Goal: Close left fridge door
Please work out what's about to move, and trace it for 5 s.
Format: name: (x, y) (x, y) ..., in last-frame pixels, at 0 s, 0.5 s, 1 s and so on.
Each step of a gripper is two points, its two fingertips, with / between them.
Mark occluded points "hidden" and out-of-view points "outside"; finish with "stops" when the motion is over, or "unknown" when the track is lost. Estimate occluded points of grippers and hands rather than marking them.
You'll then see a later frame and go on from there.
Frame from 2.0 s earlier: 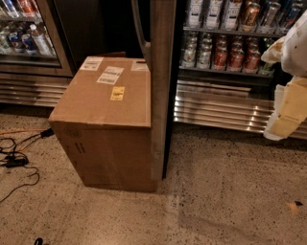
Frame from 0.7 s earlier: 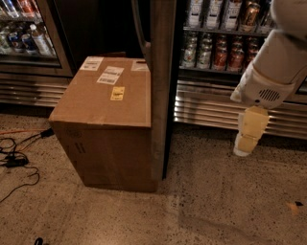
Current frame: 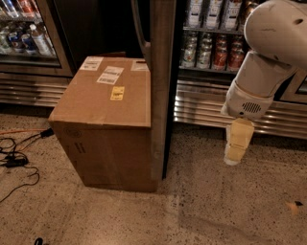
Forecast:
steel-framed glass fridge door: (162, 77) (162, 77) (162, 77) (162, 77) (162, 77) (162, 77) (162, 77) (163, 83) stops
robot gripper: (233, 161)/(231, 163) (234, 182)/(231, 185) (220, 194)/(217, 197) (196, 204)/(194, 206) (185, 207)/(183, 209) (170, 210)/(169, 213) (149, 216)/(148, 218) (149, 216)/(148, 218) (144, 201)/(143, 202) (136, 178)/(137, 179) (127, 165)/(128, 167)

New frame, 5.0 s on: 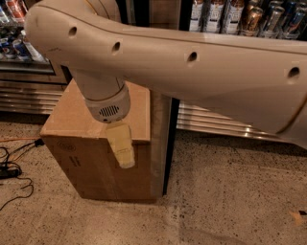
steel-framed glass fridge door: (164, 85) (164, 85) (164, 85) (164, 85) (164, 85) (168, 83) (180, 77) (161, 78) (142, 79) (126, 80) (117, 78)
robot gripper: (127, 165)/(128, 167) (122, 154)/(123, 157) (114, 125)/(115, 128) (106, 110)/(108, 113) (103, 107)/(105, 110) (103, 110)/(105, 113) (103, 111)/(104, 115) (103, 109)/(105, 110) (103, 106)/(106, 106) (103, 104)/(106, 101) (103, 100)/(106, 98)

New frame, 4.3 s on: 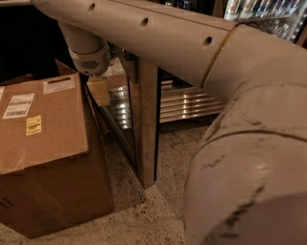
steel-framed glass fridge door: (129, 80) (120, 79) (111, 78) (107, 76) (77, 77) (76, 81) (74, 85) (87, 84) (95, 82) (96, 85) (97, 87)
robot gripper: (103, 105)/(106, 102) (103, 101)/(106, 99) (102, 98)/(105, 95) (102, 95)/(105, 93) (102, 96)/(105, 93) (102, 96)/(105, 93) (102, 96)/(105, 93) (102, 96)/(105, 93) (101, 97)/(105, 94) (100, 98)/(103, 95) (99, 100)/(102, 97)

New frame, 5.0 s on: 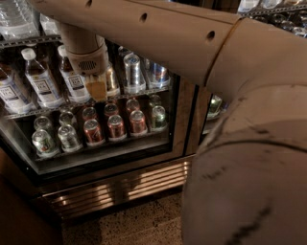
steel-framed glass fridge door: (97, 87) (97, 87) (97, 87) (97, 87) (97, 87) (97, 87) (97, 87) (97, 83) (97, 77) stops
robot gripper: (99, 100)/(102, 97) (97, 112)/(101, 109) (96, 124)/(99, 120) (96, 147)/(99, 144) (99, 163)/(102, 159) (109, 161)/(111, 157) (131, 155)/(130, 151) stops

